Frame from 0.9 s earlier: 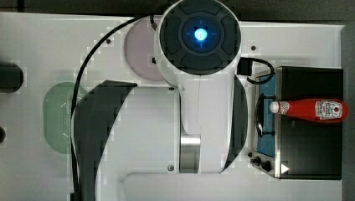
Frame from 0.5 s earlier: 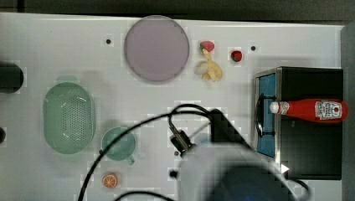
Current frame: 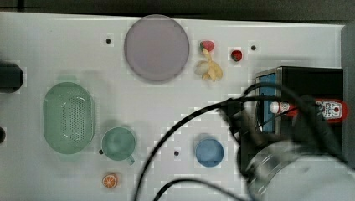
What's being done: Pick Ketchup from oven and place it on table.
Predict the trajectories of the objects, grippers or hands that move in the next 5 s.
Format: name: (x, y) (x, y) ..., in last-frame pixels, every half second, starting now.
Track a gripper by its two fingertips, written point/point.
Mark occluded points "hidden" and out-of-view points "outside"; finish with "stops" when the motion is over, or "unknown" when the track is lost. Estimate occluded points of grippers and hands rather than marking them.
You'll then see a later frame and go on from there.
red ketchup bottle: (311, 110) (311, 110) (311, 110) (310, 110) (302, 110) (303, 109) (315, 111) (284, 110) (223, 109) hidden hidden
gripper: (252, 155)/(231, 113) (295, 138)/(288, 103) (324, 144)/(322, 112) (342, 128)/(344, 98) (319, 124)/(321, 97) (320, 119)/(323, 99) (328, 121)/(330, 99) (325, 111)/(322, 82) (234, 89)/(220, 63) (179, 111)/(164, 92) (193, 124)/(183, 108)

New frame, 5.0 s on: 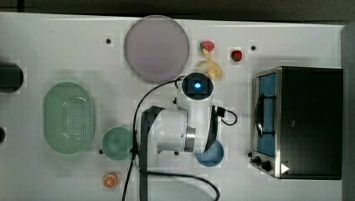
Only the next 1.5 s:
gripper: (193, 127)/(183, 111) (194, 132)/(183, 113) (195, 118)/(182, 96) (209, 83)/(190, 50)

